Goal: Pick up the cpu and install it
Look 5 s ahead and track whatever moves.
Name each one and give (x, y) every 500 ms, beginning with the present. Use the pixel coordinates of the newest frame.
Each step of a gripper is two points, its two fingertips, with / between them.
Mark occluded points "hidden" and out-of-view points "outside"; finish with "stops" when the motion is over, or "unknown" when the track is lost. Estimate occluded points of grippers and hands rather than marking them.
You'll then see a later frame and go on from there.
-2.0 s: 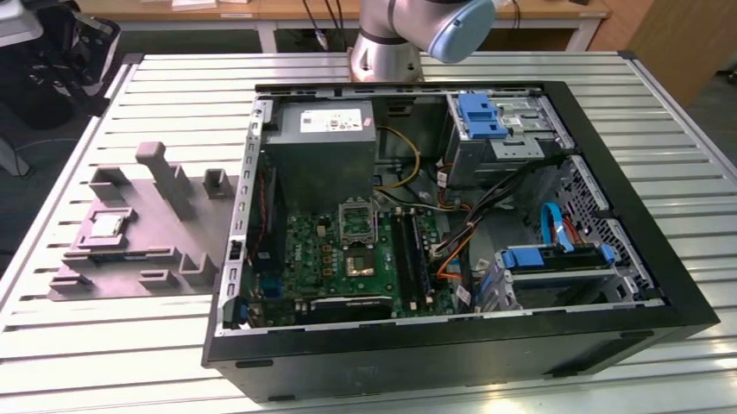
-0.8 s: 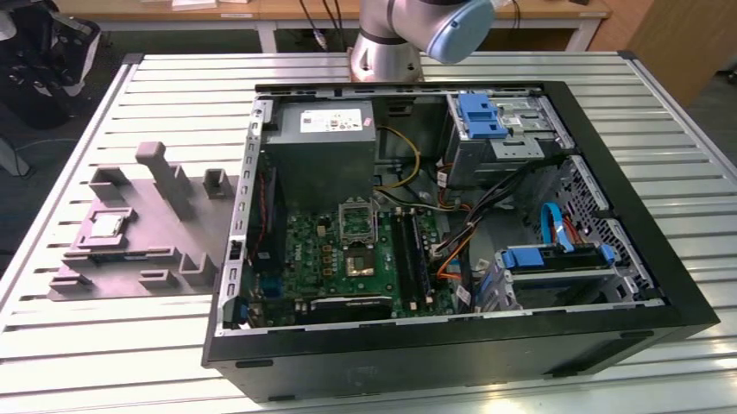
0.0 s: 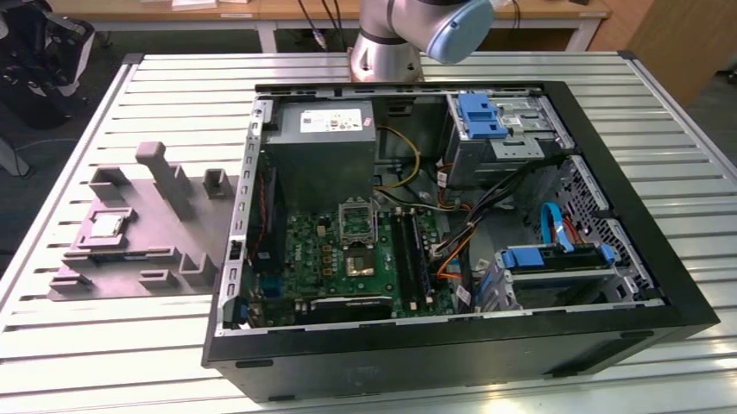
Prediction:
gripper: (82, 119)/(81, 119) (78, 119)/(78, 119) (76, 119)/(75, 119) (70, 120)/(69, 120) (65, 120)/(64, 120) (62, 120)/(62, 120) (53, 120)/(53, 120) (51, 121)/(50, 121) (43, 121)/(42, 121) stops

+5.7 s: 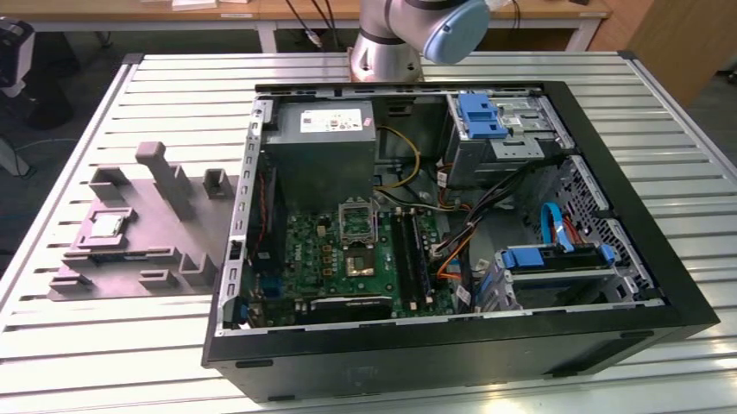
gripper: (32, 121)/(32, 121) (30, 122)/(29, 122) (27, 122)/(27, 122) (25, 122)/(24, 122) (22, 122)/(22, 122) (20, 122)/(19, 122) (17, 122)/(17, 122) (15, 122)/(14, 122) (12, 122)/(12, 122) stops

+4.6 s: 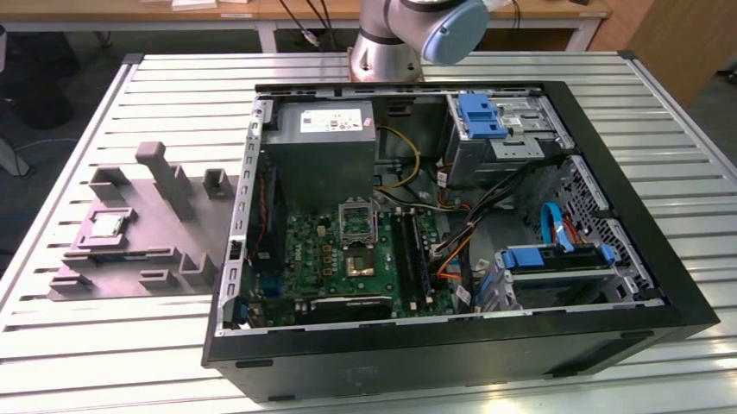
gripper: (9, 122)/(9, 122) (7, 123)/(6, 123) (5, 123)/(4, 123) (6, 123)/(6, 123) (9, 123)/(3, 123) (18, 122)/outside (26, 122)/outside (26, 126)/outside (26, 126)/outside (29, 128)/outside (33, 131)/outside

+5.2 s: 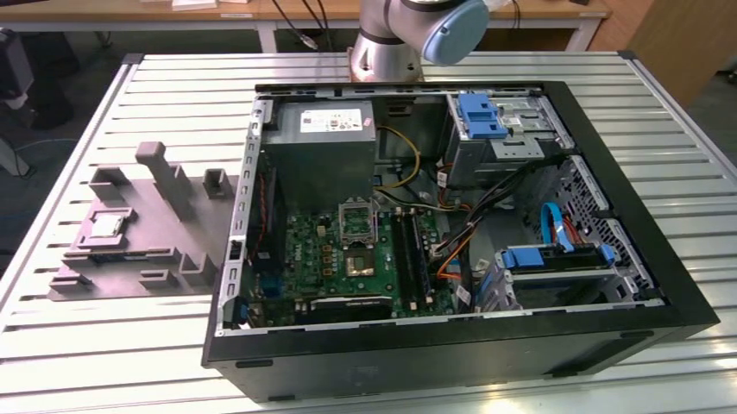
gripper: (33, 131)/outside (34, 132)/outside (34, 133)/outside (37, 136)/outside (39, 139)/outside (40, 139)/outside (40, 139)/outside (41, 140)/outside (42, 141)/(1, 143) (44, 144)/(3, 145) (46, 146)/(5, 147)

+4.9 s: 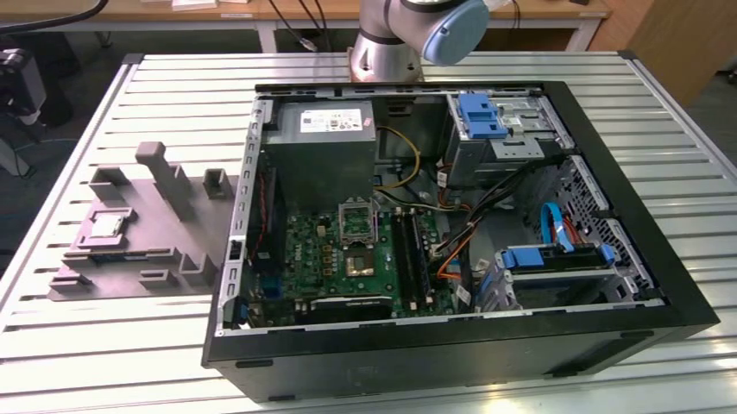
gripper: (45, 145)/(4, 147) (47, 147)/(6, 149) (48, 148)/(7, 150) (48, 148)/(8, 150) (49, 151)/(9, 153) (51, 155)/(10, 157) (52, 156)/(11, 158) (55, 158)/(15, 160) stops

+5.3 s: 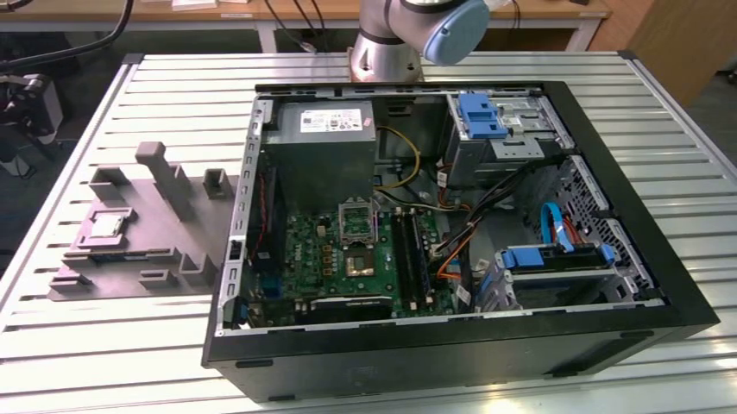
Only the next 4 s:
gripper: (61, 163)/(21, 165) (64, 167)/(25, 169) (68, 170)/(28, 172) (71, 170)/(26, 173) (71, 170)/(26, 173) (74, 174)/(30, 176) (79, 178)/(36, 181) (84, 183)/(41, 185) (92, 186)/(40, 189)

